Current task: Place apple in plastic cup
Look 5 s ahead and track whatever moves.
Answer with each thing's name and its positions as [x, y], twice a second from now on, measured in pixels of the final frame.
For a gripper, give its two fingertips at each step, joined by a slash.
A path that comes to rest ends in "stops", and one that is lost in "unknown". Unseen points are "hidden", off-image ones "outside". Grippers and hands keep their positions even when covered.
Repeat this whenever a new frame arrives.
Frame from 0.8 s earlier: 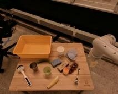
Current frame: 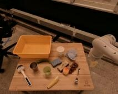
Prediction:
robot's right gripper: [90, 66]/[87, 55] [90, 66]/[87, 55] [89, 67]/[85, 57] [78, 74]/[74, 63] [72, 77]/[68, 67] [69, 76]/[65, 65] [68, 75]/[64, 65] [67, 74]/[63, 64] [67, 73]/[63, 63] [68, 73]/[64, 64] [67, 72]/[65, 67]

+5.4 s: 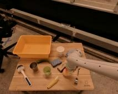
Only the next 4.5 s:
red-yellow apple: [66, 72] [67, 72] [64, 73] [59, 74] [52, 72] [49, 70] [46, 68] [46, 67] [47, 67] [47, 69]
robot's right gripper: [67, 70]/[66, 70] [67, 70]/[67, 69] [66, 71]/[65, 71] [60, 72]/[59, 71] [52, 70]/[52, 69] [49, 67]/[49, 66] [46, 66]/[46, 65] [48, 68]/[43, 61] [51, 68]/[44, 58] [53, 68]/[46, 58]

